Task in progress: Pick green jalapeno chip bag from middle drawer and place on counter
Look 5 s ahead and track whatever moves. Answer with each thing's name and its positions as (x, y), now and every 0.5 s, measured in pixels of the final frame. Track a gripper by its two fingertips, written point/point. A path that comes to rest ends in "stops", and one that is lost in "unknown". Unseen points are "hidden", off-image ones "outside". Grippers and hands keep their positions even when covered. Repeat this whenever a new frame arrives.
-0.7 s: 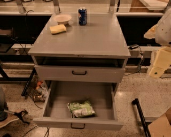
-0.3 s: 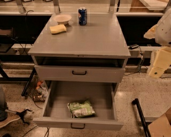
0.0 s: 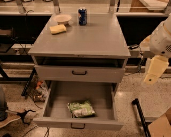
robot gripper with yellow fingers: (145, 85)/(140, 45) (130, 103)/(126, 69) (118, 113)/(117, 81) (111, 117)/(112, 86) (106, 116)/(108, 86) (98, 113)/(102, 87) (92, 111)/(97, 89) (87, 112)/(94, 92) (82, 114)/(90, 95) (79, 115)/(87, 98) (79, 112)/(83, 104)

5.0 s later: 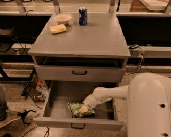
green jalapeno chip bag: (81, 110) (82, 108) (84, 104) (87, 99) (91, 93) (95, 86) (99, 80) (103, 57) (103, 46) (101, 40) (97, 34)
robot gripper with yellow fingers: (79, 112)/(83, 104) (80, 108)/(83, 103) (84, 104)/(86, 99) (88, 100)/(90, 94) (92, 94)/(95, 88) (97, 88)/(100, 82) (102, 83)/(105, 76) (108, 61)/(112, 53) (108, 50)/(111, 42) (105, 44)/(108, 37) (100, 37)/(103, 30)

